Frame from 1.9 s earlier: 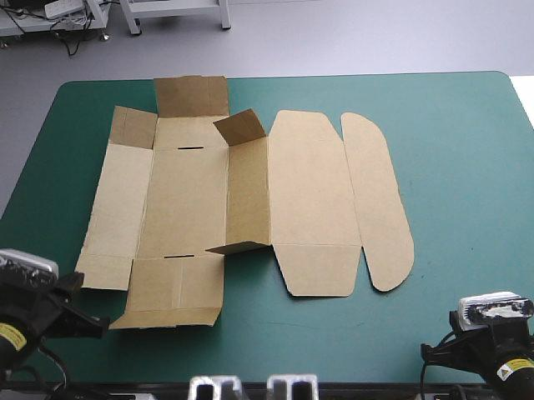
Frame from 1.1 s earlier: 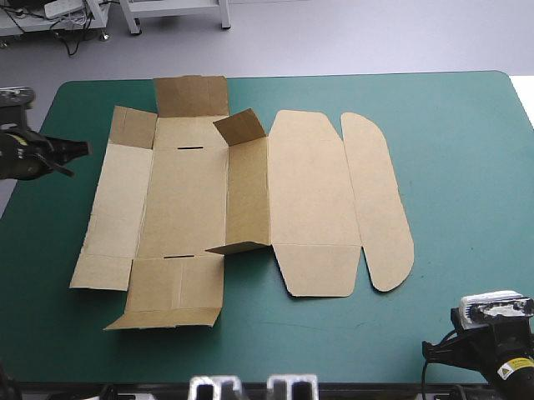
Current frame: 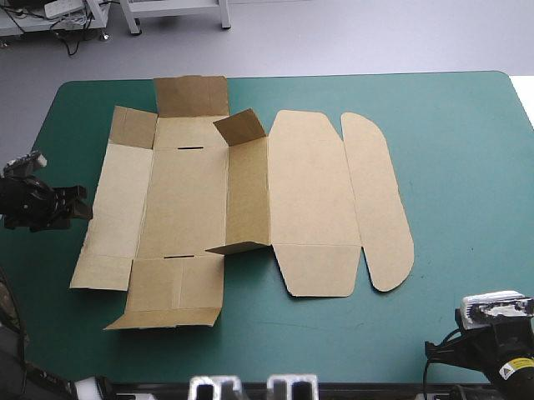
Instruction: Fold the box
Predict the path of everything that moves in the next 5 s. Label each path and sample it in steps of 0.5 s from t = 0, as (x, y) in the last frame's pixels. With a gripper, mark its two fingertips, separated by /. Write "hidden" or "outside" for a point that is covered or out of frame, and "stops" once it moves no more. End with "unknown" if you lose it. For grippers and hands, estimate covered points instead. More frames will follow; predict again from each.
brown cardboard box: (242, 200) (242, 200) (245, 200) (249, 206) (254, 213) (283, 235) (313, 258) (314, 265) (317, 265) (322, 264) (321, 263)
left gripper: (92, 215)/(75, 225) (109, 226)/(94, 236) (133, 225)/(128, 230) (144, 199)/(141, 199) (152, 165)/(147, 163) (204, 153)/(201, 149) (261, 153)/(261, 148) (271, 160)/(271, 156) stops
right gripper: (456, 311)/(462, 309) (457, 311)/(464, 309) (457, 312)/(463, 311) (456, 313)/(463, 312) (456, 315)/(462, 313) (468, 294)/(475, 292) (485, 255)/(492, 254) (482, 152)/(487, 150) (448, 109)/(451, 113) (434, 124)/(436, 128) (427, 149)/(429, 154)

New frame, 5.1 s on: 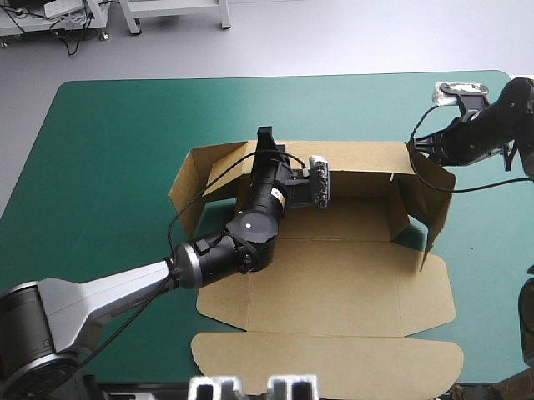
brown cardboard box: (320, 263) (317, 264) (316, 264) (317, 264) (317, 263) (319, 259) (322, 252) (323, 249) (323, 249) (321, 250) (308, 257)
left gripper: (270, 160)/(270, 156) (274, 162)/(274, 157) (275, 162)/(275, 157) (275, 162)/(275, 157) (275, 162)/(275, 157) (272, 160)/(272, 156) (270, 159)/(270, 155) (278, 165)/(281, 150) (298, 170)/(304, 147) (303, 158)/(313, 139) (185, 93)/(190, 93)
right gripper: (427, 157)/(429, 162) (408, 201)/(409, 206) (400, 223)/(402, 228) (396, 216)/(397, 221) (392, 210)/(393, 215) (384, 199)/(388, 205) (382, 183)/(388, 189) (383, 176)/(389, 180) (383, 177)/(388, 180) (382, 177)/(386, 180) (370, 179)/(374, 182)

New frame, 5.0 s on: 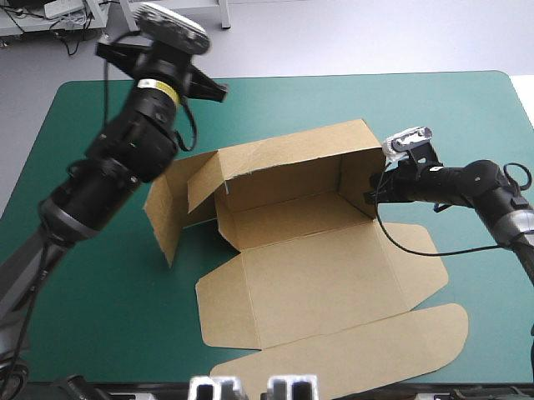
brown cardboard box: (307, 258) (299, 260) (297, 250) (295, 241) (295, 241) (294, 240) (288, 231) (281, 222) (283, 209) (284, 195) (288, 190)
left gripper: (180, 90)/(185, 92) (56, 154)/(60, 158) (67, 168)/(70, 171) (81, 178)/(83, 182) (86, 179)/(88, 183) (83, 174)/(86, 178) (77, 175)/(80, 179) (71, 175)/(74, 180) (99, 157)/(100, 162) (129, 139)/(130, 143) (148, 129)/(149, 133)
right gripper: (370, 179)/(374, 182) (366, 179)/(371, 181) (361, 160)/(374, 162) (362, 142)/(382, 143) (391, 136)/(410, 137) (365, 157)/(386, 158) (359, 148)/(373, 149) (352, 139)/(360, 140) (367, 123)/(372, 123) (374, 111)/(380, 111) (370, 106)/(376, 106)

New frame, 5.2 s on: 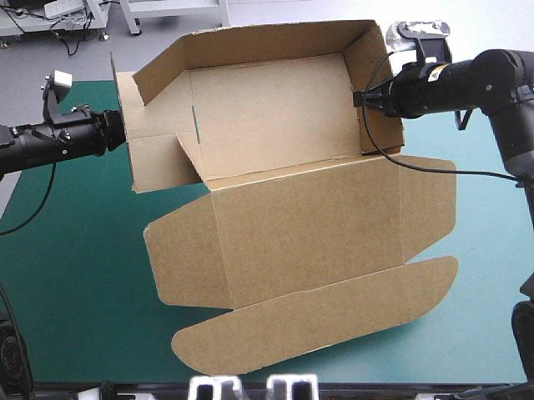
brown cardboard box: (290, 189) (285, 188) (281, 187) (277, 188) (271, 194) (263, 199) (239, 210) (260, 238) (278, 267) (267, 283) (261, 279)
left gripper: (154, 126)/(154, 130) (165, 126)/(165, 131) (176, 126)/(176, 131) (186, 126)/(186, 132) (187, 128)/(187, 134) (180, 136)/(179, 142) (153, 139)/(151, 144) (177, 162)/(173, 166) (202, 187)/(196, 188) (209, 200)/(204, 200) (209, 192)/(201, 192)
right gripper: (369, 105)/(375, 105) (358, 105)/(364, 105) (347, 104)/(353, 104) (337, 105)/(343, 105) (330, 109)/(336, 109) (319, 114)/(325, 114) (297, 125)/(303, 125) (318, 153)/(324, 153) (338, 184)/(344, 184) (337, 216)/(343, 216) (332, 213)/(339, 213)

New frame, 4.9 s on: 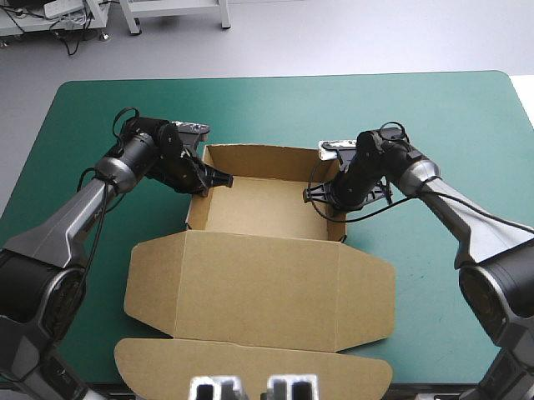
brown cardboard box: (261, 279) (260, 273) (259, 273) (259, 273) (262, 275) (301, 270) (398, 247) (443, 234) stops
left gripper: (207, 193)/(202, 193) (222, 189)/(196, 186) (209, 152)/(188, 151) (158, 155)/(147, 155) (88, 241)/(97, 244) (85, 302)/(93, 305) (85, 303)/(94, 306) (85, 308)/(94, 310) (86, 309)/(95, 311) (94, 303)/(102, 306) (105, 298)/(113, 301)
right gripper: (332, 214)/(338, 214) (327, 201)/(349, 199) (324, 166)/(346, 164) (327, 164)/(350, 163) (334, 196)/(350, 195) (371, 192)/(376, 192) (479, 178)/(481, 180) (521, 182)/(532, 183) (519, 169)/(532, 171) (507, 188)/(514, 189) (469, 265)/(476, 265)

